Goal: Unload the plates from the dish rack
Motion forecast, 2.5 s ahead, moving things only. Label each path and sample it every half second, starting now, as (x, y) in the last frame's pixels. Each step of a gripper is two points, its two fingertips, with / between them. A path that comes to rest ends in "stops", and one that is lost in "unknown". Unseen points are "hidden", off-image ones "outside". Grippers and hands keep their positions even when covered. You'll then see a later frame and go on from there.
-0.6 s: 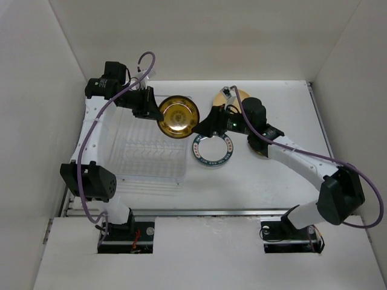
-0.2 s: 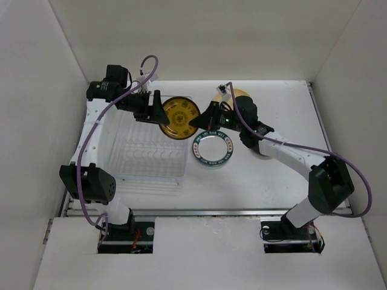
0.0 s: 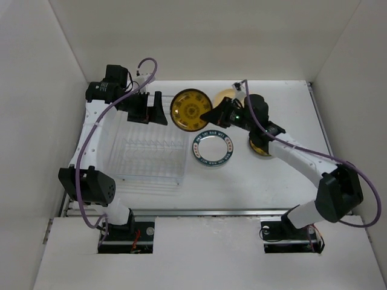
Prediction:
yellow patterned plate with dark rim: (191, 110) (225, 124) (258, 138) (265, 141) stops
robot's left gripper: (148, 122)/(167, 123) (97, 130)/(122, 127) (102, 139)/(120, 137) (115, 140)/(118, 140) (98, 138)/(121, 132) (71, 128)/(98, 119)
robot's right gripper: (203, 115)/(203, 115) (273, 136)/(274, 136) (270, 145)/(273, 151) (266, 139)/(276, 154) (312, 103)/(326, 122) (372, 119)/(380, 147)

